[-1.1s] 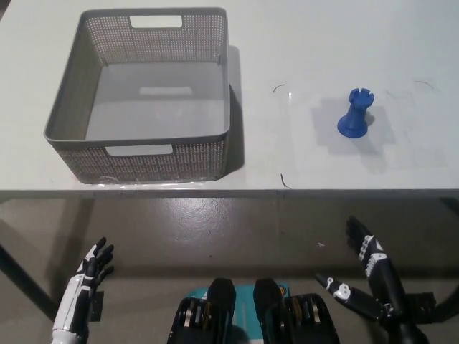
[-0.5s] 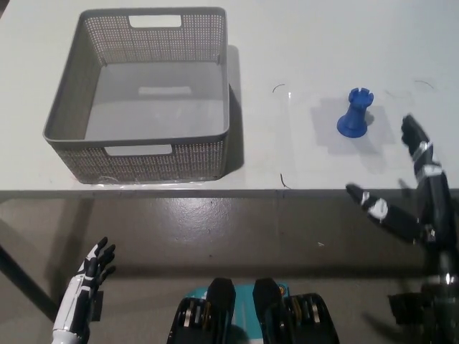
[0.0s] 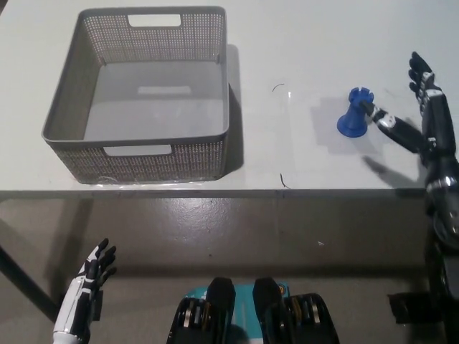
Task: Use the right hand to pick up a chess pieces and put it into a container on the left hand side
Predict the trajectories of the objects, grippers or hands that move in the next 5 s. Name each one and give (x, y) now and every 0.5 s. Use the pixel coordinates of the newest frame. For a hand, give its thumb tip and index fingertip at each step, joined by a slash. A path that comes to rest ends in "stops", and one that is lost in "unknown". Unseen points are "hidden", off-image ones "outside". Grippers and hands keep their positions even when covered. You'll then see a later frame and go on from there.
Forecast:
blue rook chess piece: (356, 115) (356, 115) (356, 115) (356, 115) (361, 114) (378, 127) (365, 100) (314, 54) (241, 41) (188, 61) (186, 102)
left robot hand: (95, 261)/(107, 239) (96, 268)/(108, 247) (96, 269)/(109, 247) (96, 267)/(109, 245) (97, 265)/(110, 243) (97, 263)/(111, 241) (96, 268)/(110, 246) (96, 277)/(109, 254) (101, 284)/(114, 261) (109, 290)/(122, 267) (114, 291)/(126, 268)
right robot hand: (361, 103)/(415, 52) (345, 101)/(390, 70) (335, 106)/(377, 81) (331, 110)/(372, 83) (349, 102)/(382, 88) (371, 100)/(375, 92) (357, 70)/(354, 61) (304, 23)/(300, 18) (228, 5)/(223, 3) (173, 22)/(165, 14) (152, 52)/(161, 26)

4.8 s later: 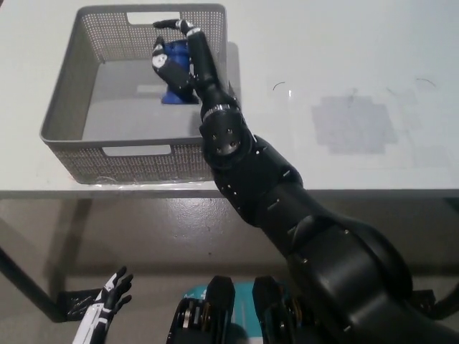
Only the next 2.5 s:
blue rook chess piece: (179, 75) (197, 144) (205, 141) stops
right robot hand: (160, 38)/(154, 24) (141, 73)/(172, 29) (146, 50)/(186, 0) (215, 34)/(265, 0) (299, 107)/(357, 34) (321, 200)/(371, 125)

